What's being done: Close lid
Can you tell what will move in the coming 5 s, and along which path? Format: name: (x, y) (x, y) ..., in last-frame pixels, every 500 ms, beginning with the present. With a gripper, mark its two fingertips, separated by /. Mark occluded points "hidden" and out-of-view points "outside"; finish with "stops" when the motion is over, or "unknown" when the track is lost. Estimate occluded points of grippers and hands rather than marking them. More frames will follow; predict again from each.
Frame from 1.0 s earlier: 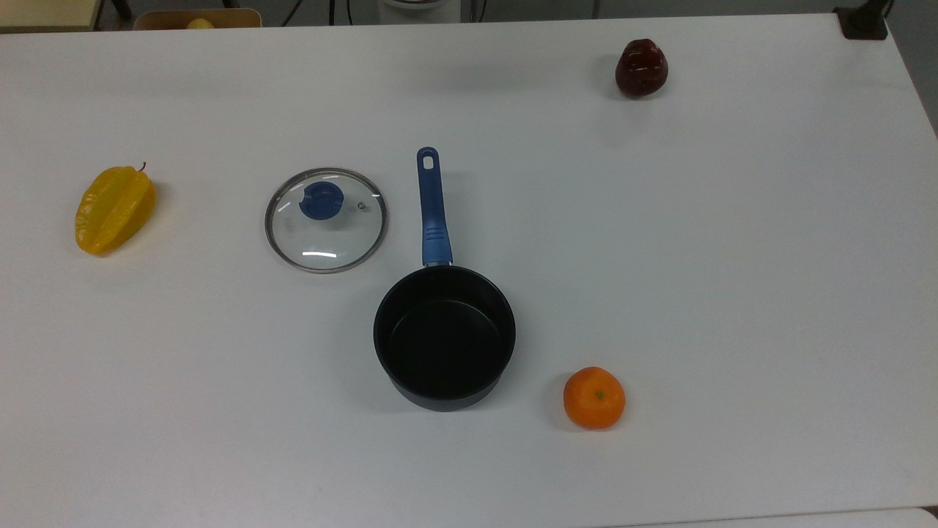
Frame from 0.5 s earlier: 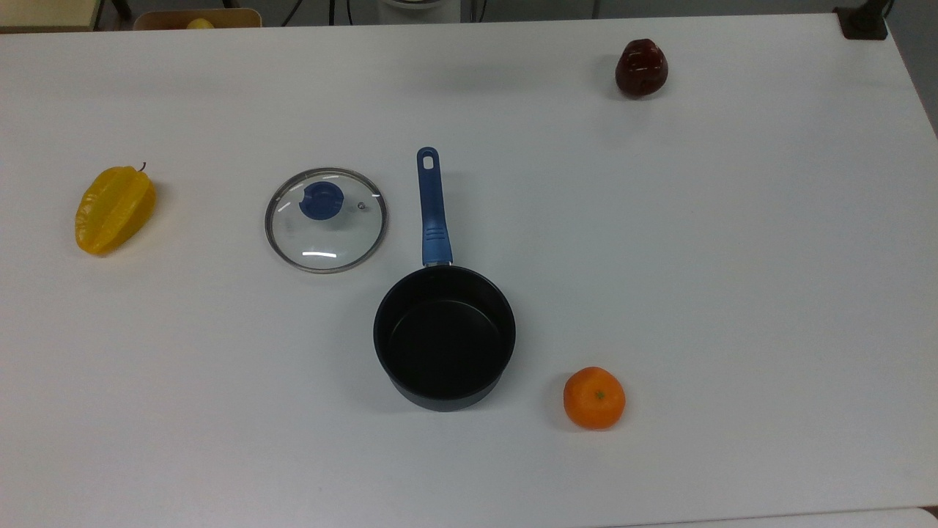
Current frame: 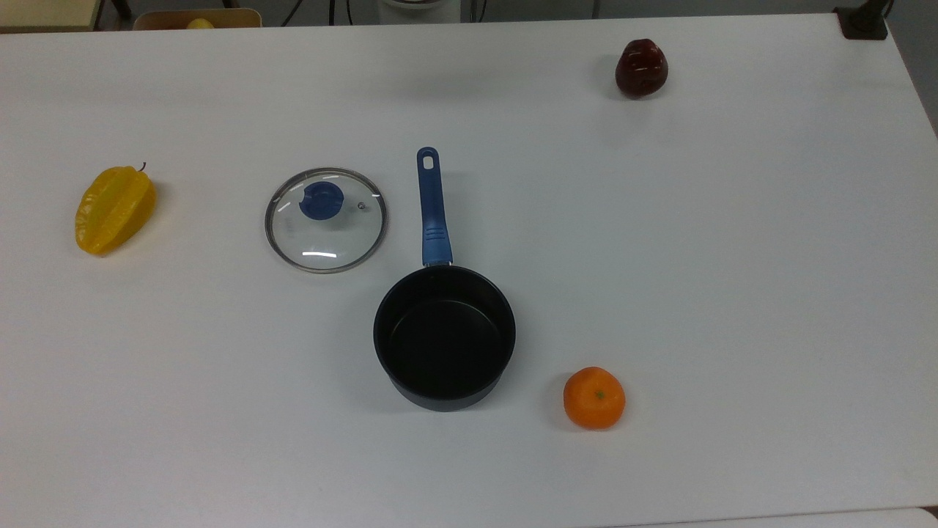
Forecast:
glass lid with blue knob: (325, 219) (325, 219) (325, 219) (328, 221) (330, 223) (329, 223) (323, 222) (301, 208) (302, 210) (394, 259) (432, 318)
gripper: outside (282, 80)/(348, 90) (270, 168)/(332, 180) (281, 198)/(342, 208) (280, 192)/(341, 203) (293, 195)/(353, 206) (304, 203)/(343, 210) (278, 187)/(318, 197) (270, 182)/(319, 192) (368, 231)/(421, 234) (407, 302)/(457, 303)

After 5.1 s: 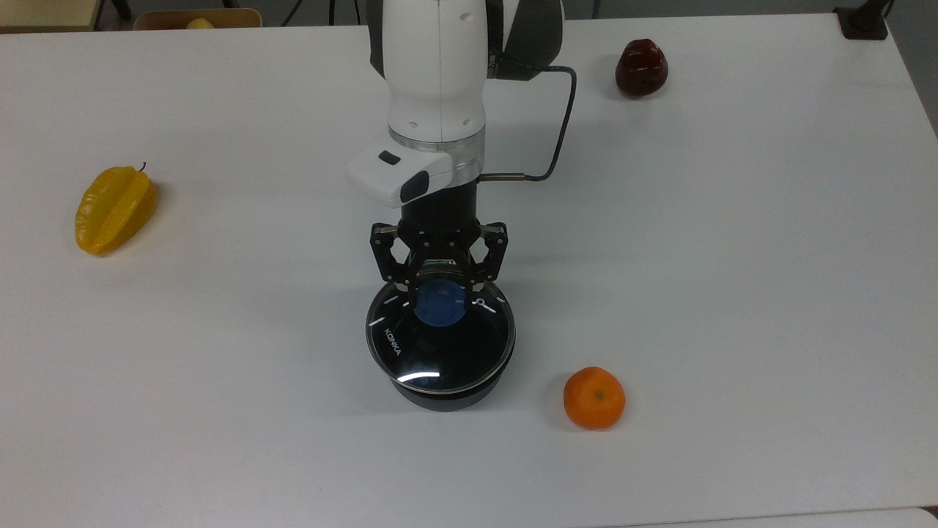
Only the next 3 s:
gripper: (414, 306)/(463, 306) (428, 308)/(476, 307) (426, 308)/(474, 307) (415, 304)/(483, 304) (406, 275)/(481, 276) (362, 110)/(440, 116) (306, 28)/(384, 37)

